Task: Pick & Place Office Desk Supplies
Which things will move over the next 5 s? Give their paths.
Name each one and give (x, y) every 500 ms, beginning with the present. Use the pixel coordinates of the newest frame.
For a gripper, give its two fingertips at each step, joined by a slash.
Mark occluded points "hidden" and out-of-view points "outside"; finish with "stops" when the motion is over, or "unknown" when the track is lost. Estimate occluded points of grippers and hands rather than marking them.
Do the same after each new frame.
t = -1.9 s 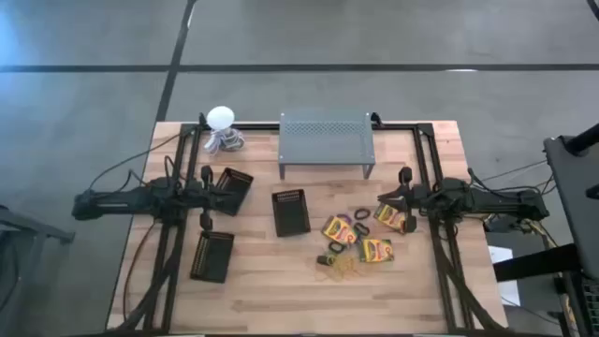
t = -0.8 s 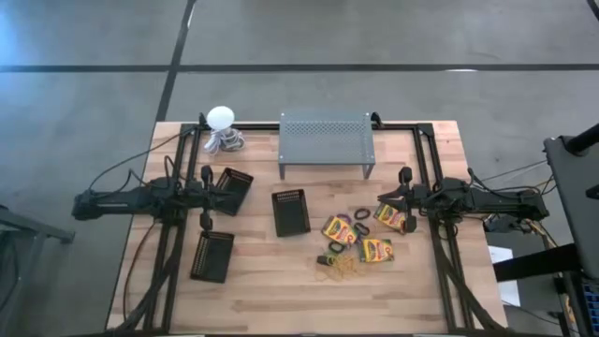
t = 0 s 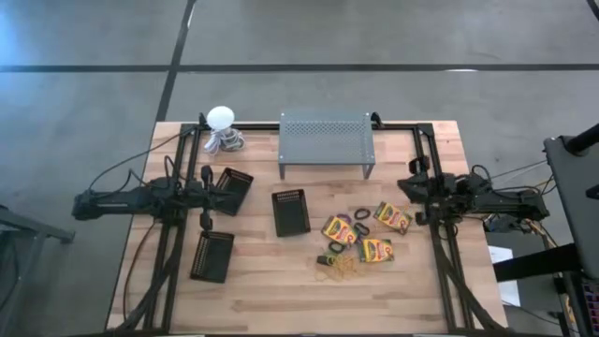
black plastic basket: (291, 213) (291, 213) (291, 213) (291, 212) (299, 196) (320, 160) (351, 132) (357, 130) stops
robot's right gripper: (396, 185)/(396, 184) (353, 209)/(352, 208) (304, 233)/(302, 222) (294, 238)/(293, 228) (301, 237)/(301, 237) (327, 192)/(327, 192) (357, 150)/(357, 150) (359, 153)/(359, 153) (356, 150)/(357, 143) (319, 192)/(319, 184) (310, 235)/(309, 231)

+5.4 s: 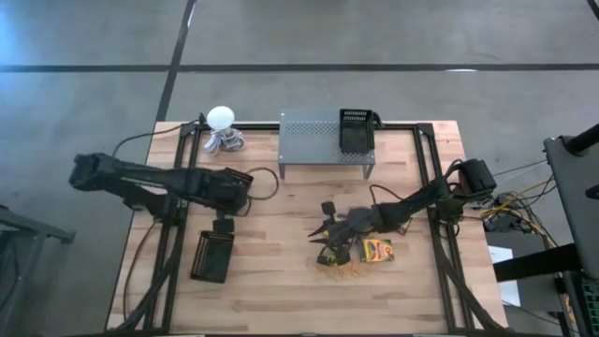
black plastic basket: (231, 192) (231, 190) (233, 191) (244, 187) (288, 155) (309, 135) (316, 131) stops
robot's left gripper: (233, 202)/(234, 205) (220, 200)/(220, 213) (227, 204)/(227, 206) (244, 216)/(244, 217) (295, 172)/(295, 173) (306, 148)/(306, 149) (311, 143)/(313, 149) (296, 133)/(299, 142) (261, 127)/(261, 127) (288, 137)/(288, 138) (297, 139)/(297, 140)

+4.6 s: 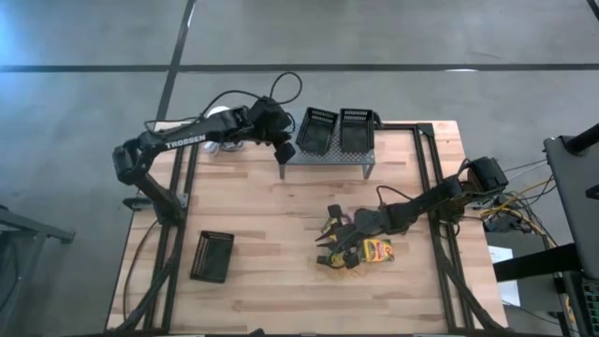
black plastic basket: (212, 256) (212, 256) (212, 256) (212, 256) (212, 256) (212, 256) (216, 247) (226, 218) (242, 178) (281, 126) (284, 131)
robot's left gripper: (290, 137)/(290, 137) (301, 143)/(301, 143) (301, 144)/(302, 144) (267, 174)/(267, 175) (226, 249)/(226, 251) (209, 266)/(210, 279) (211, 264)/(211, 275) (218, 262)/(218, 263) (244, 196)/(244, 197) (281, 148)/(281, 149) (284, 148)/(285, 150)

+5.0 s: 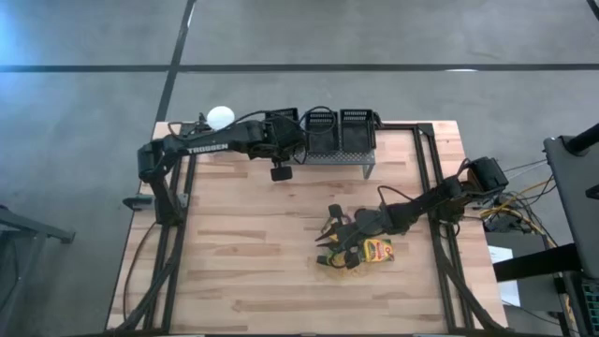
robot's left gripper: (284, 148)/(285, 150) (295, 137)/(296, 147) (246, 121)/(251, 129) (264, 125)/(264, 125) (272, 122)/(272, 123) (257, 127)/(257, 127) (278, 212)/(278, 212) (296, 246)/(296, 247) (319, 238)/(319, 238) (327, 237)/(327, 237) (325, 231)/(325, 231)
robot's right gripper: (317, 245)/(316, 242) (317, 245)/(316, 242) (317, 245)/(317, 242) (317, 245)/(316, 242) (317, 245)/(316, 242) (316, 241)/(315, 238) (324, 236)/(324, 235) (348, 236)/(349, 229) (348, 230)/(352, 220) (343, 237)/(346, 229) (338, 236)/(339, 229)

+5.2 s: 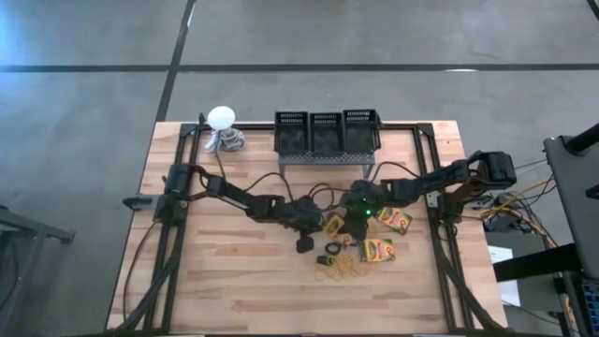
yellow crayon box: (341, 231) (336, 230) (319, 211) (311, 208) (308, 208) (306, 208) (295, 151) (292, 124) (293, 132) stops
robot's left gripper: (321, 229)/(321, 230) (313, 225)/(313, 225) (291, 209)/(291, 209) (297, 200)/(298, 216) (306, 205)/(306, 217) (304, 211)/(304, 212) (292, 139)/(293, 141) (291, 122)/(292, 123) (290, 127)/(291, 128) stops
robot's right gripper: (338, 233)/(339, 227) (336, 227)/(336, 226) (328, 211)/(328, 209) (312, 212)/(312, 210) (313, 212)/(313, 210) (312, 215)/(312, 212) (317, 217)/(317, 210) stops

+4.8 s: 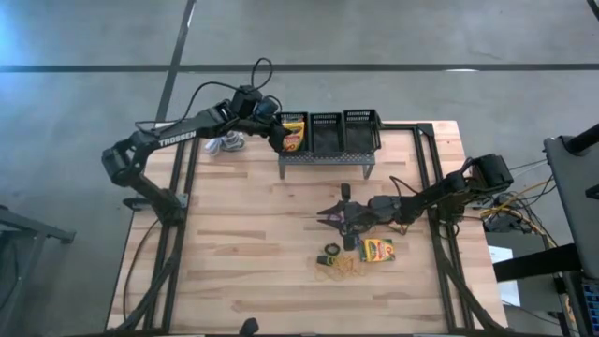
robot's left gripper: (289, 131)/(291, 133) (289, 130)/(291, 132) (288, 125)/(293, 130) (288, 123)/(294, 131) (288, 120)/(296, 131) (291, 116)/(299, 128) (299, 118)/(305, 133) (299, 140)/(304, 156) (291, 213)/(294, 229) (271, 210)/(276, 223) (269, 206)/(275, 219)
robot's right gripper: (317, 220)/(317, 215) (317, 220)/(317, 215) (317, 220)/(317, 215) (317, 220)/(317, 215) (317, 219)/(317, 215) (317, 220)/(317, 215) (317, 220)/(317, 215) (317, 220)/(317, 216) (325, 228)/(325, 224) (342, 227)/(342, 222) (332, 225)/(333, 218)

